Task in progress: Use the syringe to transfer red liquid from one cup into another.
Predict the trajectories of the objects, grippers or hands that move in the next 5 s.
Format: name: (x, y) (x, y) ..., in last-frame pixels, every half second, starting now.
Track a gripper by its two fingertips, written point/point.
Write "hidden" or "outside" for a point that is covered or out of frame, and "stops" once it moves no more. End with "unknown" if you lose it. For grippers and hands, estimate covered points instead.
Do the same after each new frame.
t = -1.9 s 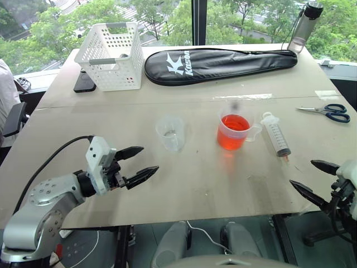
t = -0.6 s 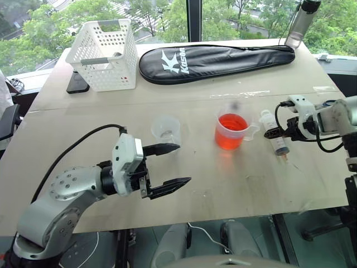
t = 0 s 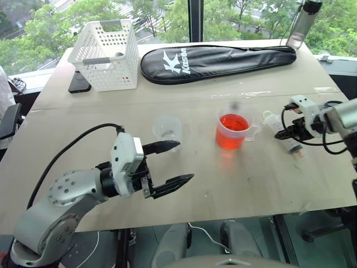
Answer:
clear plastic syringe: (282, 133) (284, 46) (229, 73) (224, 81) (220, 88) (220, 89) (222, 88) (223, 88) (224, 86) stops
left gripper: (181, 143)/(194, 175) (178, 106)/(197, 132) (180, 41)/(201, 59) (190, 43)/(209, 62) (199, 44)/(216, 65) (203, 34)/(223, 54) (203, 34)/(224, 53) (204, 33)/(225, 55) (222, 43)/(228, 52) (226, 44)/(229, 51) (228, 45)/(230, 52)
right gripper: (279, 133)/(274, 137) (291, 49)/(271, 54) (238, 74)/(218, 79) (232, 80)/(214, 85) (228, 84)/(210, 90) (227, 85)/(210, 91) (229, 84)/(212, 90) (230, 84)/(213, 89) (231, 83)/(214, 88) (231, 82)/(215, 88) (232, 83)/(212, 92)

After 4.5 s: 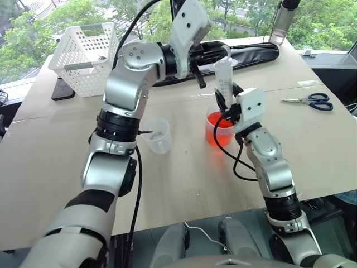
clear plastic syringe: (224, 85) (226, 86) (227, 87) (228, 88) (229, 90) (228, 90) (228, 93) (229, 91) (229, 89) (224, 84) (225, 77)
left gripper: (226, 44)/(229, 51) (228, 45)/(230, 52) (229, 46)/(232, 53) (231, 47)/(234, 55) (233, 50)/(236, 58) (232, 51)/(235, 59) (232, 55)/(235, 62) (232, 51)/(235, 58) (231, 46)/(234, 53) (222, 29)/(232, 47) (198, 45)/(209, 63)
right gripper: (231, 82)/(215, 88) (232, 83)/(212, 92) (232, 83)/(209, 97) (232, 83)/(211, 98) (233, 84)/(217, 95) (232, 84)/(219, 93) (233, 87)/(219, 95) (234, 87)/(220, 95) (234, 88)/(221, 96) (228, 85)/(215, 93) (229, 79)/(215, 85)

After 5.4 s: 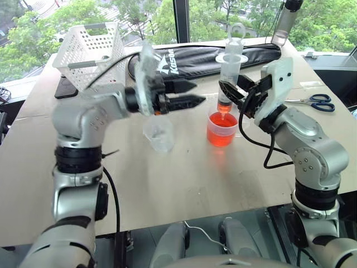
clear plastic syringe: (229, 73) (227, 76) (225, 77) (224, 77) (223, 78) (223, 78) (221, 79) (213, 71) (179, 61) (151, 69) (146, 82)
left gripper: (197, 85)/(206, 98) (210, 68)/(225, 84) (219, 68)/(233, 82) (222, 70)/(234, 80) (226, 72)/(234, 78) (229, 73)/(235, 78) (227, 72)/(233, 77) (218, 63)/(224, 66) (179, 45)/(185, 47) (151, 54)/(158, 56) (151, 75)/(157, 78)
right gripper: (233, 76)/(219, 81) (231, 79)/(218, 85) (229, 80)/(216, 87) (228, 80)/(215, 87) (228, 80)/(214, 88) (227, 80)/(214, 88) (246, 82)/(226, 99) (257, 80)/(234, 102) (255, 79)/(232, 101) (234, 58)/(212, 84) (191, 31)/(174, 56)

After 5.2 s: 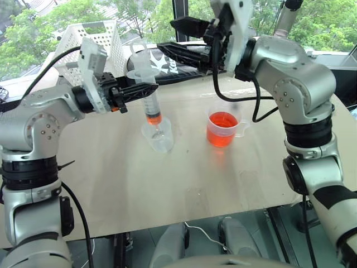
clear plastic syringe: (147, 85) (156, 95) (157, 95) (158, 96) (158, 97) (157, 104) (157, 108) (156, 108) (154, 106) (150, 101) (150, 100)
left gripper: (153, 83)/(158, 85) (161, 91)/(167, 94) (162, 92)/(168, 95) (163, 93)/(170, 97) (162, 94)/(168, 98) (161, 97)/(167, 100) (162, 99)/(167, 103) (161, 99)/(166, 102) (158, 97)/(163, 100) (154, 92)/(160, 95) (154, 91)/(160, 95)
right gripper: (170, 22)/(157, 45) (153, 43)/(142, 64) (142, 51)/(139, 59) (143, 53)/(141, 60) (142, 55)/(140, 63) (143, 65)/(141, 73) (146, 74)/(143, 80) (144, 74)/(141, 80) (139, 71)/(136, 77) (134, 62)/(132, 69) (137, 58)/(133, 67)

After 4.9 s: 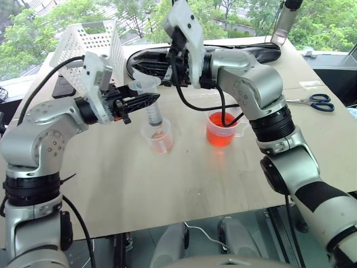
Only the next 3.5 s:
clear plastic syringe: (150, 100) (150, 99) (151, 98) (106, 79) (103, 114) (126, 140) (130, 143) (137, 139)
left gripper: (155, 92)/(160, 95) (154, 89)/(160, 93) (153, 87)/(159, 91) (103, 62)/(109, 65) (104, 97)/(109, 99) (134, 127)/(138, 129) (134, 126)/(140, 128) (115, 145)/(132, 155)
right gripper: (134, 58)/(131, 65) (147, 61)/(139, 77) (159, 64)/(147, 88) (196, 67)/(183, 99) (219, 105)/(211, 140) (230, 138)/(223, 174) (242, 148)/(232, 179) (277, 148)/(264, 175)

